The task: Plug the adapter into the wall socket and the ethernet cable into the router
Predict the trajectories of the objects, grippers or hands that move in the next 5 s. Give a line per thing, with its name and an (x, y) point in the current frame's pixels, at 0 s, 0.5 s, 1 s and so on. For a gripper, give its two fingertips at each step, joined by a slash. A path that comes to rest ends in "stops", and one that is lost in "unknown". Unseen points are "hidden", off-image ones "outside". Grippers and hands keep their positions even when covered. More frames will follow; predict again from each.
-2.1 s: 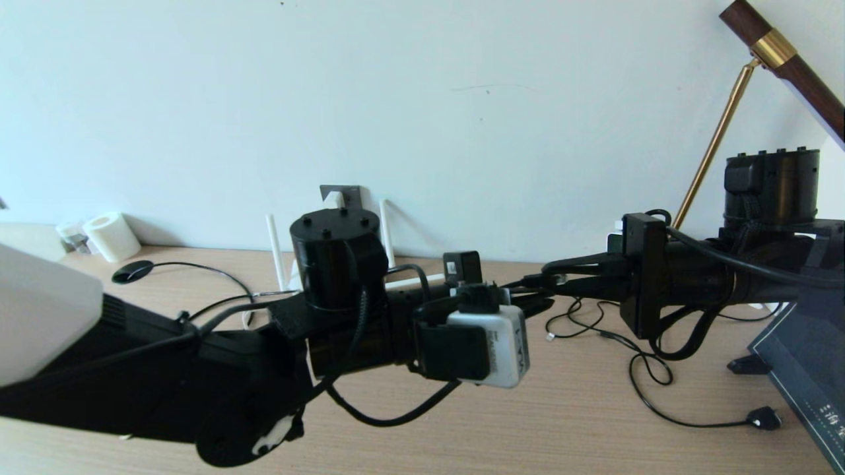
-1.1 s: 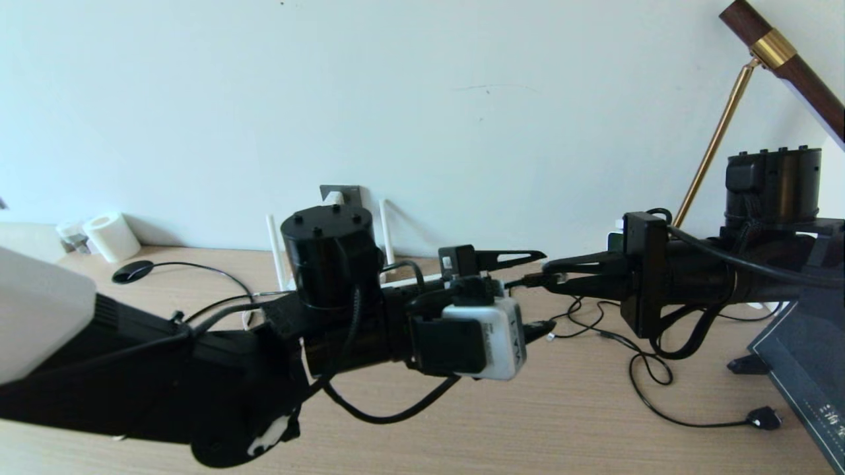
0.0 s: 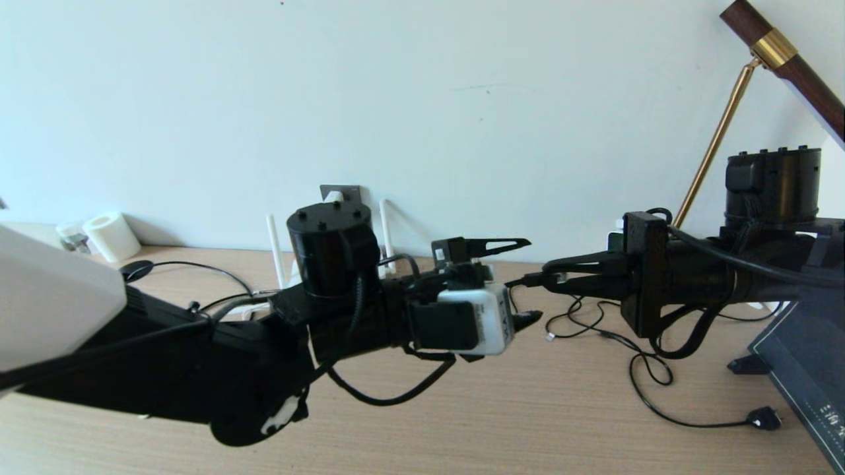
black ethernet cable: (271, 306) (269, 306) (261, 310) (251, 315) (240, 321) (232, 325) (224, 328) (216, 332) (218, 335) (221, 335) (225, 335)
robot's left gripper: (540, 238)/(550, 307) (545, 273)/(546, 280) (546, 274)/(547, 281) (536, 289)/(538, 297) (462, 274)/(467, 279) (383, 328)/(388, 329) (325, 351)/(330, 351) (314, 362)/(319, 362) (317, 365)/(322, 365) (322, 355)/(327, 354) (344, 355)/(348, 354)
robot's right gripper: (547, 273)/(547, 281) (544, 274)/(544, 282) (542, 267)/(542, 292) (548, 242)/(550, 305) (642, 241)/(652, 293) (793, 412)/outside outside outside outside outside outside

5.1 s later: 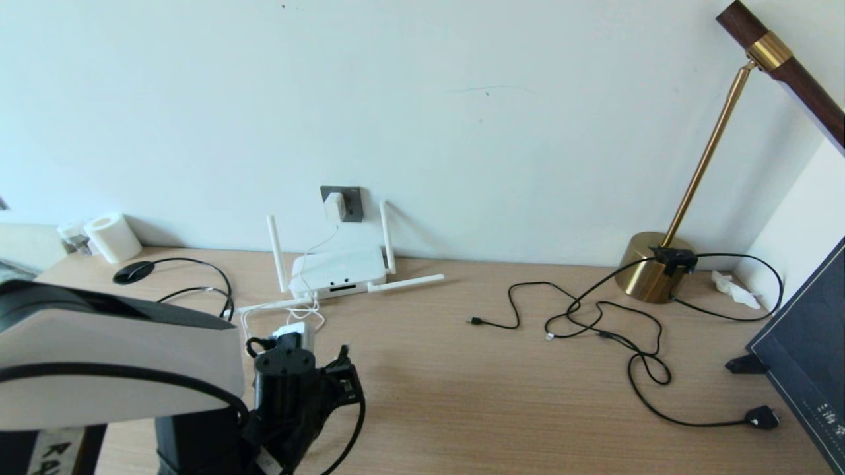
robot's left gripper: (348, 355)/(352, 355) (362, 351)/(366, 350) (365, 331)/(369, 331) (354, 323)/(357, 322) (348, 308)/(351, 307) (348, 297)/(352, 296) (350, 291)/(353, 290) (351, 289)/(355, 287) (349, 289)/(352, 288) (343, 291)/(346, 290) (340, 292)/(344, 291)

